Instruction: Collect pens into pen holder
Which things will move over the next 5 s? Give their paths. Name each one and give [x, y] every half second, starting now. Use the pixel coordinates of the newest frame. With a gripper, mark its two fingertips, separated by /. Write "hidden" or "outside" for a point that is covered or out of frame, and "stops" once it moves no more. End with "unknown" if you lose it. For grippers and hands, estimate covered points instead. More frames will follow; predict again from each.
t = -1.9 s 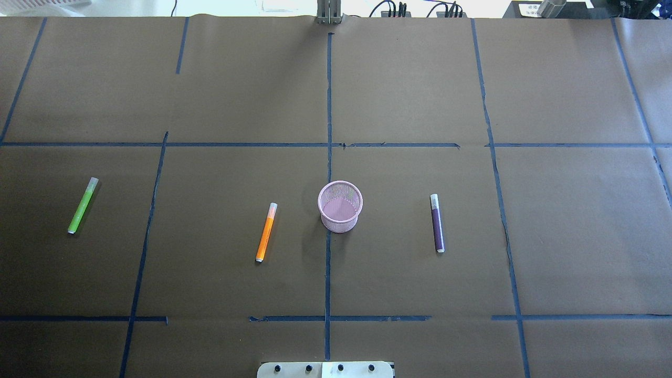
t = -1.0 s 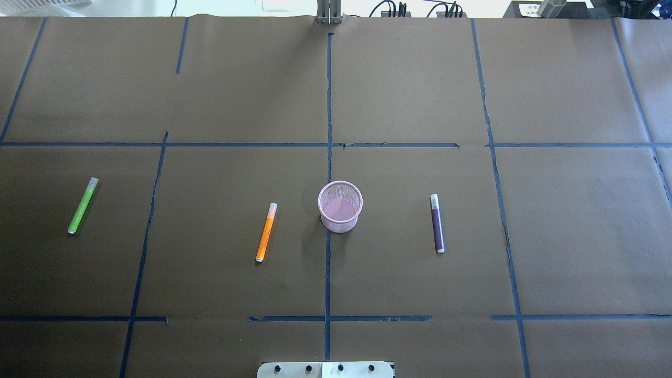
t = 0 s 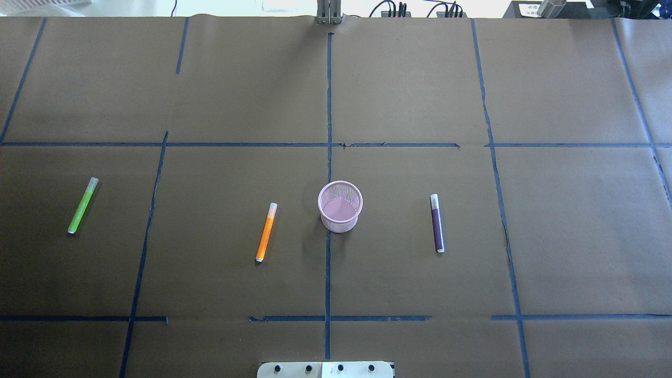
green pen: [83, 206] [83, 206] [83, 206] [83, 206] [83, 206] [83, 206] [83, 206] [86, 203] [89, 199] [93, 196] [156, 188]
robot's left gripper: outside outside/[12, 173] [36, 174]/[71, 182] [67, 172]/[98, 178] [78, 178]/[103, 183] [77, 181]/[100, 185] [75, 187]/[97, 191] [79, 192]/[99, 196] [90, 196]/[96, 197] [96, 184]/[102, 186] [123, 150]/[129, 152]

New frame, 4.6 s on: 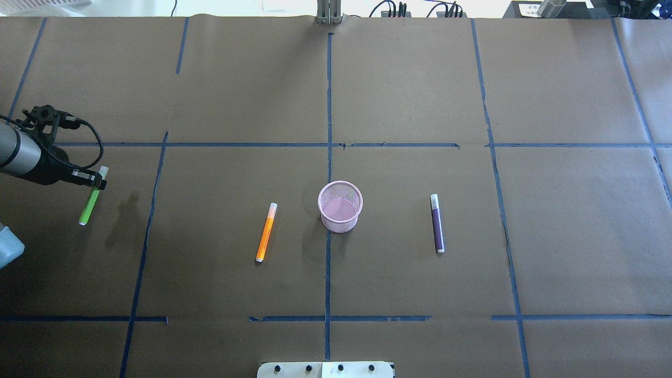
green pen: [93, 195] [167, 186] [240, 178] [312, 173] [344, 171] [346, 174] [342, 188] hidden hidden [336, 201] [336, 201]
robot's left gripper: [99, 179]/[105, 181] [129, 145]/[136, 147] [214, 132]/[221, 135] [308, 156]/[316, 158] [342, 157]/[350, 159] [339, 156]/[347, 157] [339, 176]/[347, 177] [330, 175]/[356, 178] [314, 181]/[352, 187] [253, 192]/[294, 200] [199, 190]/[246, 201]

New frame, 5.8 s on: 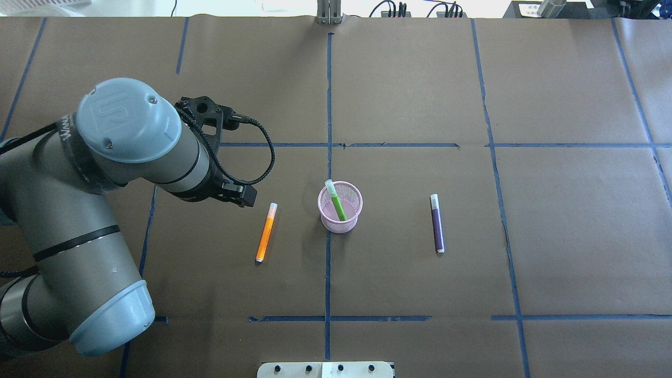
yellow pen: hidden hidden hidden hidden hidden hidden hidden [653, 133] [617, 124] [507, 116] [394, 148]
robot's left gripper: [194, 190]/[241, 202] [194, 190]/[241, 201] [194, 190]/[241, 201] [195, 190]/[242, 202] [195, 191]/[242, 202] [195, 191]/[242, 202] [195, 190]/[242, 202] [195, 190]/[242, 201] [175, 181]/[224, 187] [151, 169]/[200, 176] [149, 169]/[197, 175]
robot's right gripper: outside outside outside outside outside outside outside [667, 147]/outside [604, 120]/[610, 118] [495, 112]/[502, 110] [386, 141]/[394, 140]

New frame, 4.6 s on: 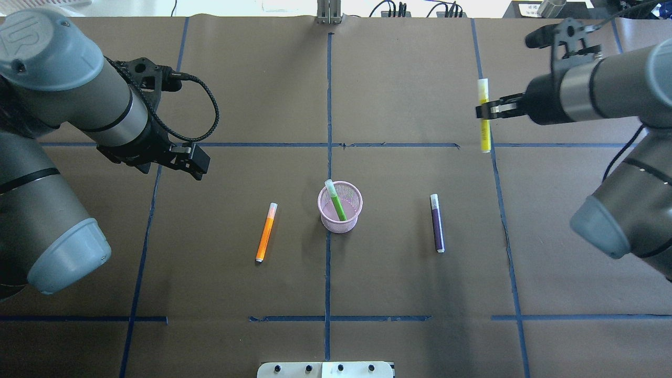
yellow pen: [484, 116] [377, 154] [339, 174] [338, 183] [337, 192] [346, 200] [351, 204] stops
robot's left gripper: [150, 169]/[199, 175] [149, 169]/[197, 175] [150, 169]/[198, 175] [150, 169]/[199, 175] [150, 169]/[199, 175] [152, 170]/[201, 174] [163, 179]/[211, 183] [195, 194]/[241, 198] [223, 197]/[264, 199] [241, 210]/[276, 211] [251, 217]/[276, 218]
robot's right gripper: [475, 114]/[482, 112] [375, 148]/[383, 146] [336, 168]/[344, 166] [335, 175]/[342, 173] [332, 187]/[340, 185] [320, 183]/[356, 177] [337, 170]/[380, 165] [387, 155]/[431, 155] [446, 158]/[490, 154] [486, 166]/[528, 158] [490, 166]/[531, 159]

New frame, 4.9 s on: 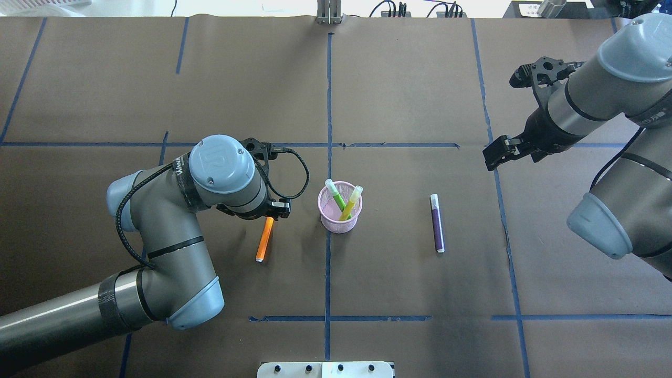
orange pen: [267, 232] [267, 232] [267, 232] [268, 231] [275, 228] [288, 193] [320, 164] [343, 167] [347, 184] [349, 197] hidden
robot's left gripper: [250, 215]/[275, 217] [255, 220]/[280, 222] [256, 222]/[280, 224] [267, 222]/[277, 223] [271, 218]/[278, 219] [286, 179]/[294, 180] [318, 147]/[326, 149] [343, 153]/[350, 154] [345, 168]/[353, 170] [350, 180]/[358, 184] [341, 175]/[378, 188]

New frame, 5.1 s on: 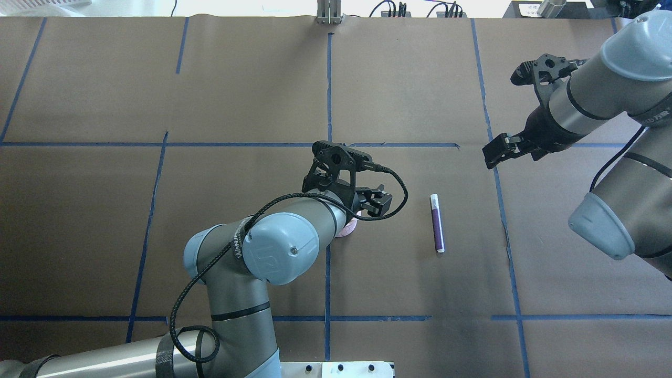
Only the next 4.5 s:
robot's left gripper: [340, 174]/[380, 188] [330, 169]/[370, 182] [289, 168]/[329, 179] [236, 166]/[278, 172] [203, 168]/[246, 172] stops
robot's right gripper: [489, 164]/[531, 157] [487, 163]/[529, 156] [485, 163]/[528, 158] [478, 172]/[521, 167] [447, 187]/[489, 184] [421, 191]/[459, 190] [419, 199]/[455, 201] [421, 212]/[449, 214] [427, 215]/[439, 216] [426, 213]/[433, 214]

